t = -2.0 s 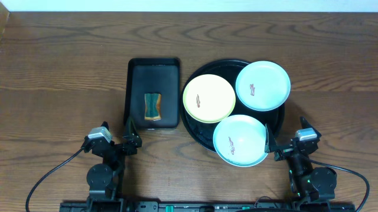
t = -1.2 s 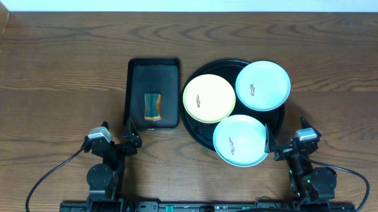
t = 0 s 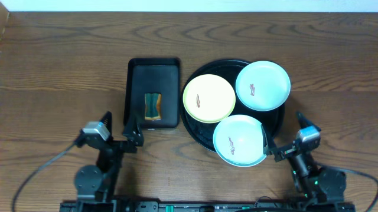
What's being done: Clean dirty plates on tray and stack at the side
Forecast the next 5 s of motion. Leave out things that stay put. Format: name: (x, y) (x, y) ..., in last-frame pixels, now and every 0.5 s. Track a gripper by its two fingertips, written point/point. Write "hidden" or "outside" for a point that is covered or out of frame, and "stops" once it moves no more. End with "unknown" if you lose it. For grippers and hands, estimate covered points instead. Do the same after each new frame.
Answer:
green and orange sponge: (152, 107) (152, 107) (152, 107) (155, 104) (154, 104) (155, 104) (156, 102) (157, 102) (156, 106) (158, 104) (173, 84)
robot's left gripper: (110, 112)/(135, 112) (128, 96)/(151, 91) (144, 110)/(161, 106) (155, 117)/(156, 117) (148, 98)/(157, 97) (155, 101)/(156, 101) (153, 93)/(159, 92) (156, 105)/(158, 104) (153, 108)/(160, 108) (154, 110)/(155, 110) (175, 88)/(176, 88)
robot's right gripper: (263, 125)/(294, 113) (261, 88)/(290, 80) (245, 78)/(268, 75) (240, 80)/(262, 76) (240, 80)/(262, 76) (240, 81)/(262, 77) (240, 81)/(262, 78) (240, 82)/(262, 79) (239, 83)/(261, 79) (236, 95)/(249, 94) (232, 106)/(239, 106)

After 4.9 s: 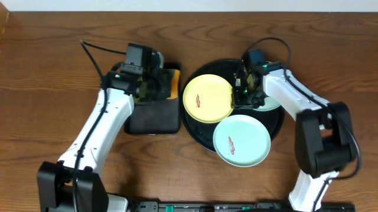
green and orange sponge: (169, 84) (191, 83) (206, 94) (200, 99) (198, 99) (207, 96) (194, 106) (168, 96) (142, 96) (141, 102) (141, 107)
yellow plate: (209, 98) (209, 99) (209, 100) (209, 100) (209, 100) (209, 99) (209, 103) (205, 103) (204, 102) (190, 88) (176, 73)
light blue plate: (263, 85) (263, 84) (263, 83) (263, 83) (263, 84) (263, 85) (258, 79) stops
light blue plate: (242, 141) (243, 140) (244, 140) (244, 140) (243, 140) (242, 141) (249, 138) stops
robot's left gripper: (168, 88)/(169, 88) (189, 87)/(190, 87) (208, 98)/(209, 98) (201, 104)/(202, 104) (190, 103)/(191, 102) (209, 99)/(210, 99) (188, 109)/(189, 109) (175, 100)/(176, 100) (139, 96)/(141, 96) (133, 102)/(149, 98) (117, 94)/(142, 88)
robot's right gripper: (233, 106)/(241, 107) (233, 100)/(233, 100) (233, 100)/(233, 100) (233, 100)/(233, 100) (233, 100)/(233, 100) (233, 101)/(233, 101) (232, 100)/(232, 100) (229, 102)/(229, 102) (229, 102)/(229, 102) (229, 100)/(229, 100) (216, 57)/(216, 57)

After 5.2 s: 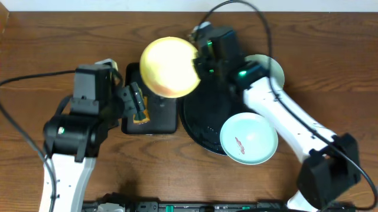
yellow plate: (171, 67) (154, 70) (154, 57) (155, 54) (156, 53) (160, 58) (168, 69) (231, 55) (318, 79) (335, 100) (335, 103)
robot's right gripper: (195, 55)/(195, 55) (174, 56)/(174, 56) (174, 49)/(174, 49) (173, 49)/(173, 49) (174, 49)/(174, 49) (175, 50)/(175, 50) (186, 55)/(186, 55) (258, 50)/(258, 50) (354, 90)/(354, 90) (349, 109)/(358, 126) (303, 73)/(315, 79)

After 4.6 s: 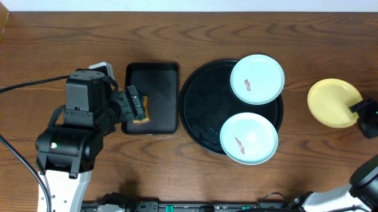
green and orange sponge: (141, 110) (141, 110) (141, 110) (141, 110) (141, 110) (141, 110) (141, 110) (144, 110) (148, 111) (149, 113) (149, 115)
light blue plate: (258, 79) (258, 79) (255, 83) (238, 87) (227, 88) stops
robot's left gripper: (109, 98)/(139, 92) (108, 98)/(139, 92) (108, 98)/(139, 92) (109, 98)/(139, 92) (108, 98)/(139, 92) (109, 95)/(139, 88) (131, 109)/(148, 105) (145, 107)/(146, 107) (144, 108)/(156, 106) (148, 120)/(149, 120) (141, 105)/(154, 103)
robot's right gripper: (352, 105)/(360, 122) (289, 74)/(302, 77) (284, 78)/(287, 78) (262, 90)/(262, 90) (247, 82)/(255, 83) (250, 78)/(262, 76) stops

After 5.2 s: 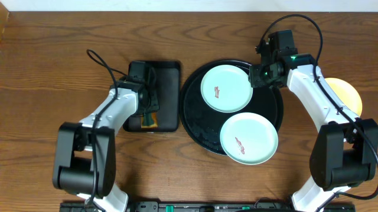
green and orange sponge: (149, 115) (148, 115) (149, 114) (149, 111) (183, 79) (211, 81) (216, 89) (216, 93) (213, 95) (210, 96) hidden
robot's left gripper: (144, 106)/(151, 105) (138, 103)/(153, 101) (143, 116)/(149, 114) (148, 109)/(149, 109) (182, 78)/(184, 78) (212, 80)/(213, 80) (224, 93)/(225, 93) (202, 89)/(203, 89) (225, 90)/(227, 89) (205, 97)/(206, 97) (188, 77)/(190, 77)
robot's right gripper: (250, 78)/(263, 78) (250, 78)/(262, 78) (251, 77)/(261, 77) (251, 77)/(260, 76) (247, 88)/(250, 87) (249, 91)/(249, 91) stops

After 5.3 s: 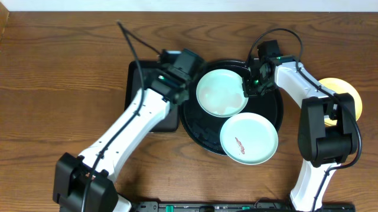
light blue plate: (222, 93) (222, 93) (220, 94) (197, 75) (164, 79) (162, 67) (162, 63) (174, 68) (221, 79) (299, 91) (346, 98)
robot's left gripper: (166, 85)/(167, 85) (147, 108)/(151, 108) (129, 101)/(153, 96) (121, 104)/(147, 98) stops
robot's right gripper: (247, 93)/(247, 93) (247, 93)/(247, 93) (244, 91)/(244, 91) (219, 59)/(219, 59) (184, 64)/(184, 64) (181, 61)/(181, 61) (182, 58)/(182, 58) (185, 61)/(185, 61) (253, 47)/(253, 47) (362, 93)/(362, 93) (360, 104)/(368, 115)

